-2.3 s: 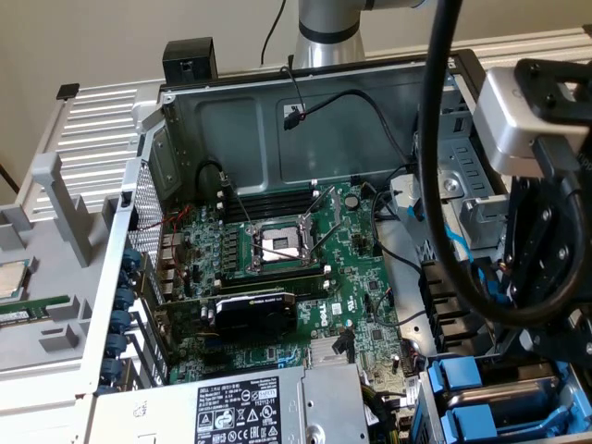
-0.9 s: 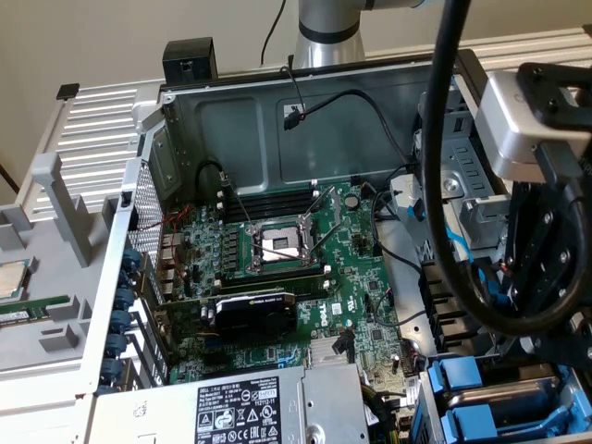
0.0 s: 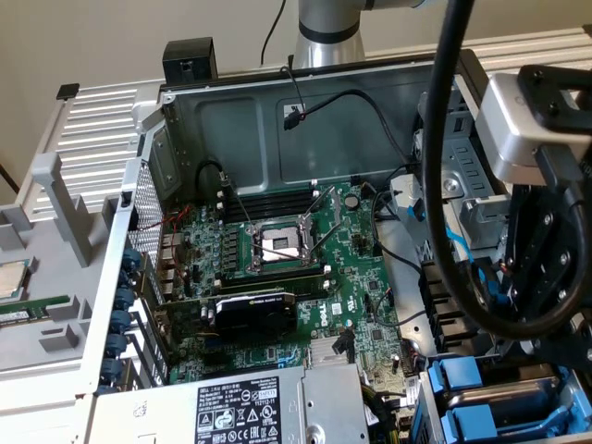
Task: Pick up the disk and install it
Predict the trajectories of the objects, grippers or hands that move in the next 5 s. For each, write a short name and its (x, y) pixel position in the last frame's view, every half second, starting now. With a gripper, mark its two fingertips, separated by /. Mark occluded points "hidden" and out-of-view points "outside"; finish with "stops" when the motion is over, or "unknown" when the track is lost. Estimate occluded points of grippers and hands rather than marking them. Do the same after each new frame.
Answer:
black robot gripper: (499, 355)/(512, 367) (497, 354)/(513, 368) (498, 352)/(516, 366) (500, 349)/(521, 364) (504, 338)/(525, 353) (508, 327)/(529, 342) (515, 306)/(537, 321) (520, 283)/(542, 297) (515, 276)/(536, 290) (510, 273)/(531, 288) (508, 273)/(529, 288)

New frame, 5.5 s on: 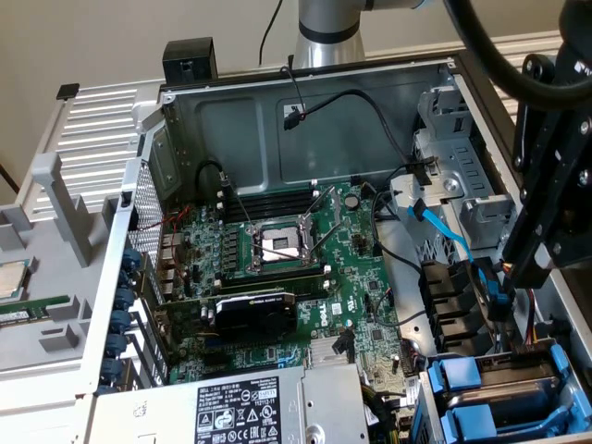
black robot gripper: (508, 273)/(529, 288) (506, 275)/(527, 289) (503, 277)/(524, 291) (499, 277)/(519, 292) (496, 277)/(514, 293) (490, 283)/(509, 298) (486, 290)/(504, 306) (483, 298)/(500, 315) (480, 302)/(497, 318) stops

